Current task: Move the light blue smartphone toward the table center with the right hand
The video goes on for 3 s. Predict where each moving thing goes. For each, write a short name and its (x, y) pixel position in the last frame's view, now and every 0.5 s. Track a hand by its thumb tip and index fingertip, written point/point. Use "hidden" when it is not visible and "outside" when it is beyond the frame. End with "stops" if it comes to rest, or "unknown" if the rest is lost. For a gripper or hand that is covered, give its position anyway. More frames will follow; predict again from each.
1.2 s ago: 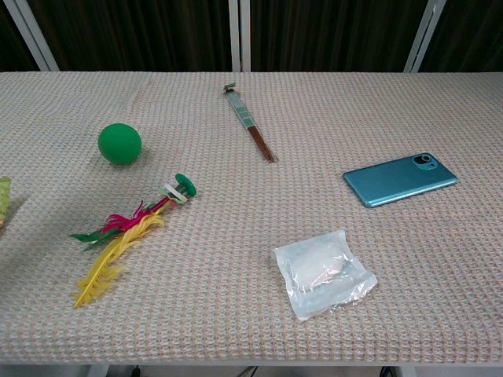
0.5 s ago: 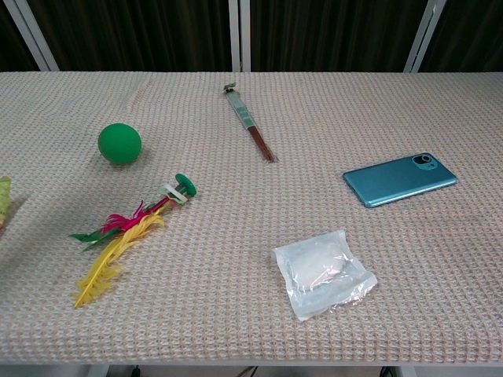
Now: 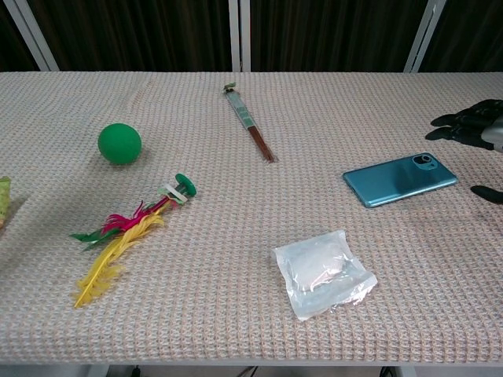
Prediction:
light blue smartphone: (400, 180) (400, 180) (399, 180) (398, 181) (392, 177) (388, 160) (369, 143)
black and silver robot hand: (472, 188)/(427, 137) (431, 205)/(388, 159) (420, 203)/(379, 159) (416, 196)/(375, 163) (407, 192)/(369, 162) (396, 161)/(373, 148) (378, 124)/(347, 102)

